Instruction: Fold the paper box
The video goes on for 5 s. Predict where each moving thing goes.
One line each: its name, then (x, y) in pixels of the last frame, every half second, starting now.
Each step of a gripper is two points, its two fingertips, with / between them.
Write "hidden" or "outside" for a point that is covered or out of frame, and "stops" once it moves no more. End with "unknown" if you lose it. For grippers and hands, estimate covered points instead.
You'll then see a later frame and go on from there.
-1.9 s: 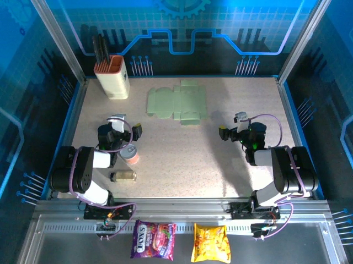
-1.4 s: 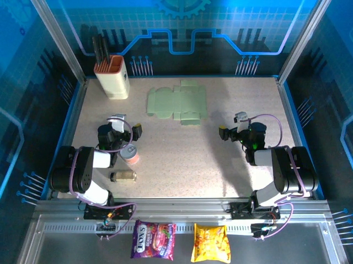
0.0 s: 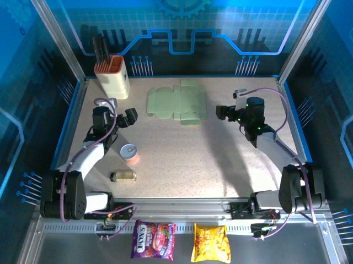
light green flat paper box: (179, 102) (179, 102) (179, 102) (179, 104) (180, 114) (186, 132) (191, 132) (190, 134) (187, 138) (185, 141) (185, 141)
robot's left gripper: (116, 114)/(133, 111) (128, 120)/(142, 113) (130, 121)/(143, 113) (135, 123)/(148, 115) (142, 122)/(155, 114) (157, 120)/(170, 115) (170, 130)/(183, 125) (169, 140)/(182, 137) (172, 154)/(186, 151) (183, 162)/(197, 159) (178, 148)/(191, 144)
robot's right gripper: (219, 106)/(236, 103) (183, 111)/(197, 111) (171, 118)/(183, 119) (170, 122)/(182, 123) (177, 137)/(189, 137) (193, 156)/(206, 155) (204, 152)/(218, 154) (205, 141)/(219, 143) (201, 133)/(214, 134) (189, 127)/(201, 128) (187, 125)/(198, 128)

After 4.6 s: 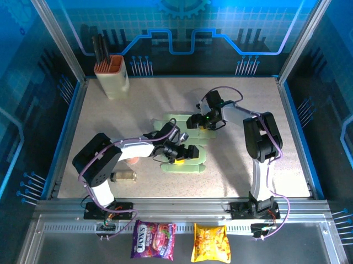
light green flat paper box: (185, 141) (185, 141) (185, 142) (185, 146) (186, 148) stops
robot's left gripper: (184, 161)/(198, 158) (175, 145)/(188, 140) (159, 140)/(172, 133) (152, 135)/(165, 128) (152, 138)/(163, 131) (157, 143)/(167, 137) (161, 146)/(171, 140) (162, 147)/(172, 142) (161, 146)/(172, 141) (161, 149)/(171, 145) (161, 150)/(170, 147)
robot's right gripper: (188, 128)/(200, 129) (186, 127)/(196, 129) (172, 131)/(181, 133) (171, 146)/(179, 147) (174, 148)/(182, 149) (183, 142)/(188, 143) (187, 145)/(191, 146) (188, 148)/(192, 149) stops

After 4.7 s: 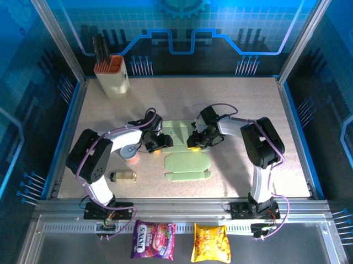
robot's left gripper: (160, 150)/(171, 147) (161, 150)/(170, 147) (162, 150)/(170, 147) (165, 145)/(174, 142) (162, 150)/(171, 146) (162, 150)/(171, 147) (164, 148)/(172, 145) (170, 146)/(177, 143) (177, 148)/(184, 146) (177, 150)/(185, 147) (172, 141)/(179, 138)

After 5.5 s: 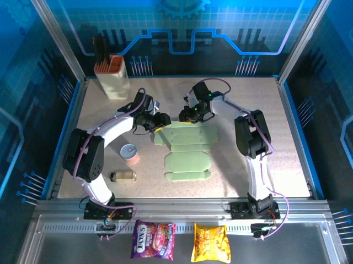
robot's left gripper: (163, 127)/(170, 124) (162, 126)/(169, 123) (163, 124)/(171, 121) (160, 123)/(169, 120) (161, 125)/(169, 122) (162, 125)/(169, 122) (162, 125)/(169, 122) (167, 119)/(173, 115) (161, 123)/(170, 118) (162, 125)/(170, 120) (165, 123)/(172, 119)

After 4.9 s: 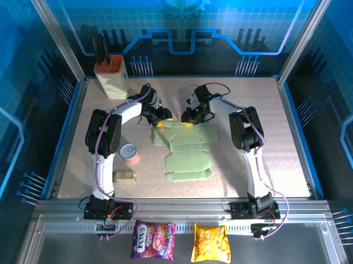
robot's left gripper: (164, 123)/(171, 119) (169, 123)/(176, 119) (175, 124)/(182, 120) (176, 125)/(181, 122) (175, 125)/(178, 124) (170, 122)/(175, 120) (153, 126)/(160, 123) (150, 137)/(158, 132) (154, 137)/(159, 134) (157, 135)/(162, 131) (159, 135)/(161, 133)
robot's right gripper: (182, 123)/(185, 124) (182, 123)/(185, 124) (183, 123)/(185, 124) (183, 124)/(186, 124) (184, 124)/(186, 124) (186, 120)/(188, 121) (190, 128)/(193, 129) (190, 135)/(193, 136) stops

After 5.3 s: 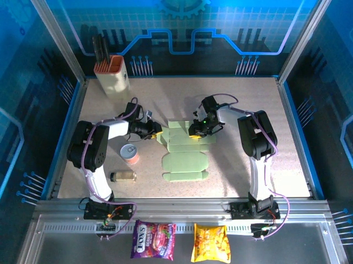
light green flat paper box: (186, 150) (186, 150) (186, 150) (186, 150) (186, 149) (187, 147) (188, 140) (186, 128) (189, 132) (196, 151) (196, 152)
robot's left gripper: (160, 134)/(163, 132) (160, 135)/(164, 132) (159, 136)/(163, 134) (162, 132)/(163, 131) (161, 133)/(166, 130) (159, 136)/(161, 135) (165, 122)/(165, 122) (168, 114)/(168, 115) (165, 129)/(165, 130) (165, 134)/(165, 135) (166, 137)/(166, 138)
robot's right gripper: (189, 136)/(192, 137) (189, 136)/(192, 137) (189, 136)/(192, 137) (189, 136)/(192, 136) (189, 136)/(192, 136) (189, 136)/(192, 136) (196, 115)/(200, 115) (204, 108)/(210, 101) (202, 115)/(206, 99) (199, 141)/(199, 128) (203, 145)/(203, 140)

